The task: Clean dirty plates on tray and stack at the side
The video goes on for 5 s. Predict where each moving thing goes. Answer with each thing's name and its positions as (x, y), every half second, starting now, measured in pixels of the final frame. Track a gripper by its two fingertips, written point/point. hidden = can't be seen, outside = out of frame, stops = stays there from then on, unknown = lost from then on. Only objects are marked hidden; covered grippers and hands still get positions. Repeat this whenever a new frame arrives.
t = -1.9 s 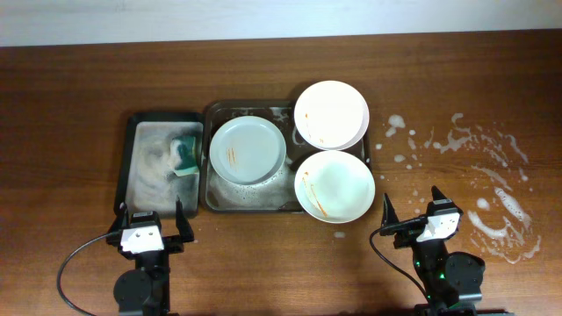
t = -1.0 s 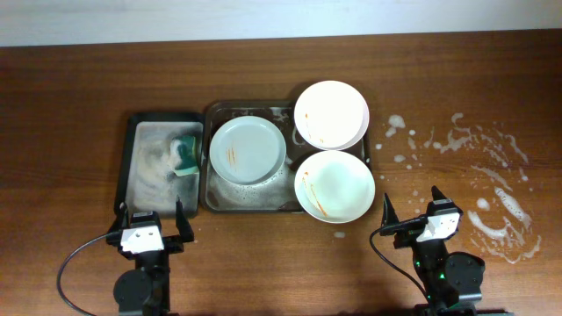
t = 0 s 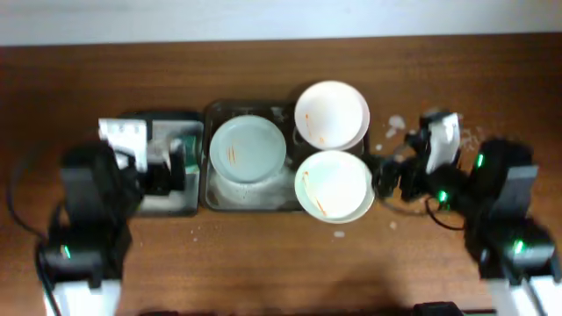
green and yellow sponge: (184, 155) (184, 155) (184, 155) (185, 157) (205, 157) (237, 151) (261, 143) (234, 151) (241, 149) (240, 154) (242, 149)
robot's left gripper: (130, 153)/(181, 155) (153, 134)/(195, 134) (152, 135)/(184, 134) (184, 147)/(196, 146) (189, 128)/(189, 128) (240, 139)/(240, 139) (237, 121)/(237, 121) (222, 135)/(222, 135) (236, 119)/(236, 119) (230, 142)/(230, 142) (242, 104)/(242, 104)
robot's right gripper: (364, 154)/(403, 136) (280, 127)/(303, 122) (278, 144)/(285, 143) (280, 144)/(280, 144) (279, 145)/(280, 145) (276, 146)/(276, 146) (276, 147)/(277, 147) (277, 147)/(277, 147) (287, 148)/(287, 148) stops

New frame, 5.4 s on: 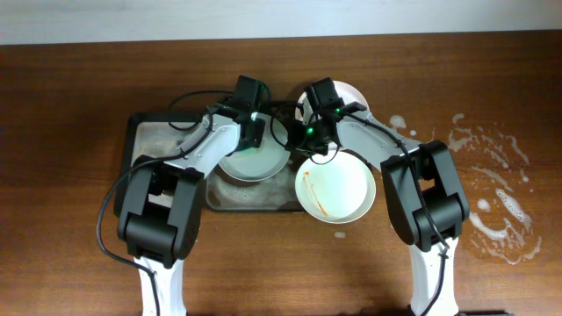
pale blue plate: (253, 147) (251, 147) (298, 131) (315, 106) (300, 88) (297, 83) (298, 83) (324, 110) (479, 119) (490, 144) (496, 159)
green and yellow sponge: (246, 143) (242, 111) (236, 111) (228, 125) hidden hidden hidden (230, 134) stops
robot's left gripper: (245, 130)/(245, 130) (217, 112)/(217, 112) (227, 101)/(227, 101) (245, 114)/(245, 114) (233, 117)/(233, 117) stops
robot's right gripper: (287, 147)/(287, 148) (286, 149)/(286, 149) (345, 116)/(345, 116) (325, 107)/(326, 107) (326, 84)/(327, 84) (308, 80)/(309, 80) (311, 79)/(311, 79) (358, 99)/(358, 99) (515, 141)/(515, 141) (522, 150)/(534, 166) (367, 179)/(382, 182)

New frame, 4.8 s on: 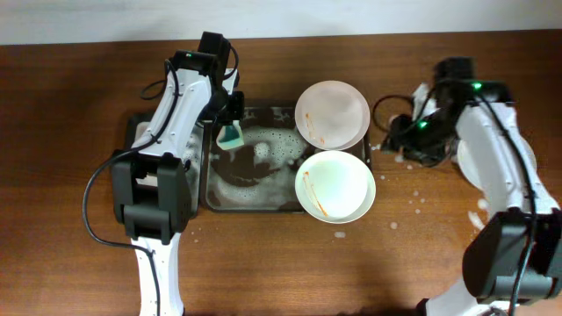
pale green plate: (335, 187) (327, 187) (276, 176) (259, 173) (256, 171) (256, 165) (258, 160) stops
green and yellow sponge: (230, 134) (230, 134) (229, 137) (227, 139) (229, 139) (235, 141) (245, 151) (247, 163) (246, 168) (244, 145) (248, 142)
robot's left gripper: (233, 121)/(233, 121) (233, 121)/(233, 121) (232, 122)/(232, 122) (229, 126)/(229, 126) (229, 125)/(229, 125) (231, 125)/(231, 125) (255, 142)/(255, 142) (220, 105)/(220, 105) (251, 158)/(251, 158) (220, 146)/(220, 146) (256, 135)/(256, 135)
robot's right gripper: (382, 149)/(401, 155) (363, 189)/(363, 189) (303, 173)/(303, 173) (291, 176)/(291, 176) (287, 161)/(300, 156) (292, 169)/(292, 169) stops

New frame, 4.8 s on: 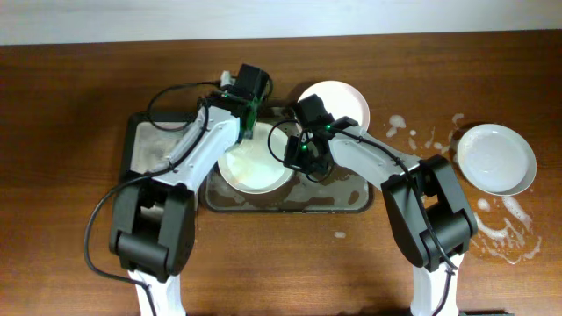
pale green plate: (256, 158) (258, 158) (258, 156) (258, 157) (259, 157) (257, 157) (257, 157) (258, 158) (258, 158) (256, 158) (294, 137)
green and yellow sponge: (243, 132) (256, 157) (244, 142) (255, 160) (247, 170) (231, 155) (251, 163) (259, 164) (243, 165) (240, 139) (227, 134)
robot's left gripper: (217, 123)/(217, 123) (263, 143)/(263, 143) (232, 129)/(232, 129) (257, 157)/(257, 157) (246, 153)/(246, 153) (218, 144)/(218, 144) (254, 135)/(254, 135) (260, 148)/(260, 148) (242, 146)/(242, 146) (224, 146)/(224, 146) (215, 125)/(215, 125)
robot's right gripper: (292, 165)/(292, 165) (293, 164)/(293, 164) (293, 164)/(293, 164) (294, 164)/(294, 164) (294, 164)/(294, 164) (293, 164)/(293, 164) (293, 164)/(294, 164) (294, 164)/(294, 164) (294, 164)/(294, 164) (291, 164)/(291, 164) (311, 156)/(311, 156)

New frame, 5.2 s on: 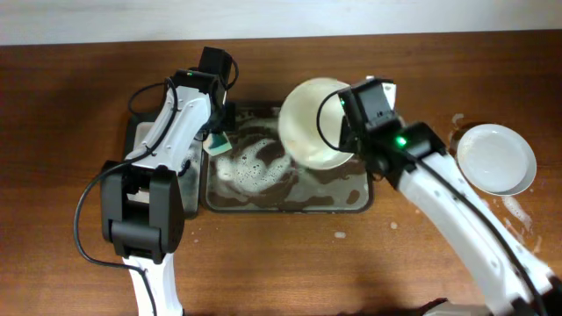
pale green plate: (320, 124) (334, 110) (331, 104) (325, 116) (333, 142) (361, 131) (366, 108) (357, 103) (350, 115) (342, 106) (341, 120)
robot's right gripper: (361, 128)/(361, 128) (364, 117)/(364, 117) (358, 117)/(359, 117) (348, 124)/(349, 124) (359, 156)/(359, 156) (424, 133)/(424, 133) (372, 100)/(372, 100) (390, 102)/(390, 102) (382, 120)/(382, 120) (374, 113)/(375, 113) (371, 126)/(372, 126)

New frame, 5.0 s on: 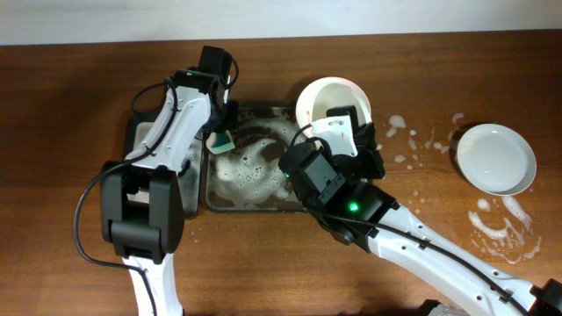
pale green plate: (341, 120) (324, 141) (460, 150) (500, 158) stops
pale pink plate: (333, 111) (333, 111) (333, 111) (333, 111) (332, 114) (320, 134) (307, 153) (293, 141) (283, 134) stops
green and yellow sponge: (220, 141) (220, 141) (220, 141) (220, 141) (220, 141) (220, 141) (220, 141) (228, 140) (258, 143) (270, 138) (263, 126)
robot's left gripper: (220, 124)/(220, 124) (220, 124)/(220, 124) (220, 124)/(220, 124) (220, 124)/(220, 124) (220, 124)/(220, 124) (220, 124)/(220, 124) (220, 124)/(220, 124) (220, 124)/(220, 124) (283, 120)/(283, 120) (255, 120)/(255, 120) (277, 125)/(277, 125)
robot's right gripper: (371, 126)/(372, 126) (361, 132)/(361, 132) (551, 169)/(551, 169) (512, 157)/(521, 174) (357, 123)/(365, 126) (345, 162)/(347, 163) (325, 134)/(339, 126) (326, 144)/(326, 145) (315, 149)/(315, 149) stops

